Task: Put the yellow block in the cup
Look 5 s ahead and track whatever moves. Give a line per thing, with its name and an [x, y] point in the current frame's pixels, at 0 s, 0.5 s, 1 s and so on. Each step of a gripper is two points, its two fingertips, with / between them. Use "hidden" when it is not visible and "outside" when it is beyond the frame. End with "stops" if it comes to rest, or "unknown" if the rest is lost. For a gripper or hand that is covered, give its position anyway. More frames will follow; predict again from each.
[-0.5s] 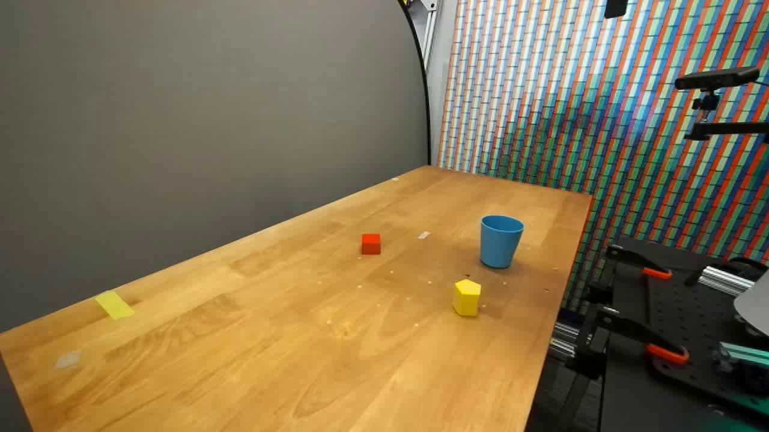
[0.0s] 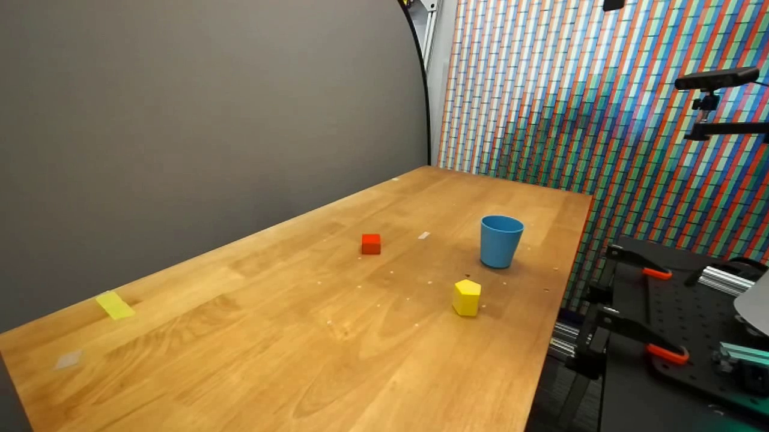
yellow pentagonal block: [466, 298] [466, 298] [466, 298] [466, 298] [466, 298] [466, 298] [466, 298] [466, 298] [459, 286] [445, 263] [439, 196]
gripper: [611, 9]/outside [607, 13]/outside [529, 74]/[507, 67] [483, 177]/[452, 190] [494, 222]/[467, 247] [506, 264]/[482, 297] [487, 273]/[462, 308] [485, 271]/[460, 303] [483, 291]/[469, 312] [467, 283]/[457, 296] [452, 200]/[437, 206]

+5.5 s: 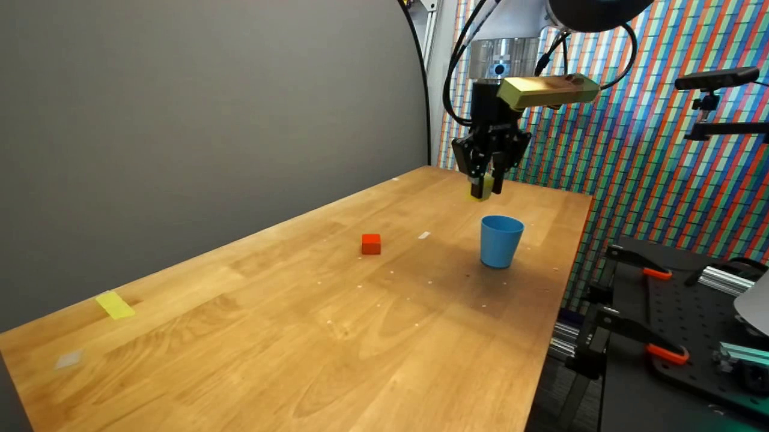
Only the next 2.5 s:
yellow pentagonal block: [482, 186] [493, 188] [501, 197] hidden hidden hidden
gripper: [494, 192]/[477, 196] [505, 194]/[488, 198] [514, 204]/[497, 208] [523, 205]/[488, 210] [545, 162]/[506, 173] [570, 101]/[543, 114]

